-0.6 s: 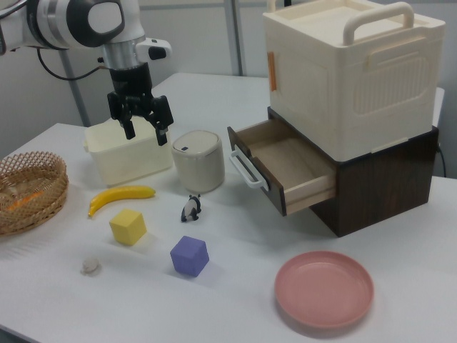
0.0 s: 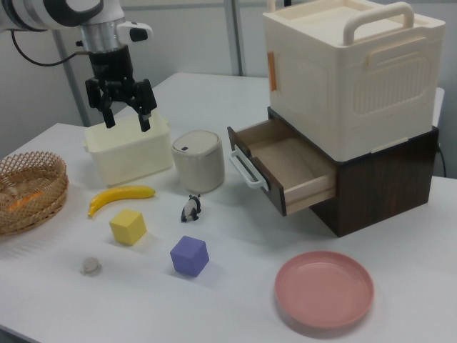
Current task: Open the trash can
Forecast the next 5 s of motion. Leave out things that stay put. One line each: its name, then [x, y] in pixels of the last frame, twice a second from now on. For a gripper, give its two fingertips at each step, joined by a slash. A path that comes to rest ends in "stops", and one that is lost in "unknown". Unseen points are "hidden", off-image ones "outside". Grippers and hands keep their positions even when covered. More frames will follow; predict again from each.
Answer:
gripper: [146, 130]/[114, 127] [145, 129]/[113, 126] [156, 122]/[125, 117] [172, 117]/[141, 111] [180, 129]/[150, 123] [183, 126]/[166, 123] [176, 138]/[176, 138] [182, 148]/[182, 148] [182, 145]/[182, 145] [185, 142]/[185, 141] [187, 135]/[187, 135]

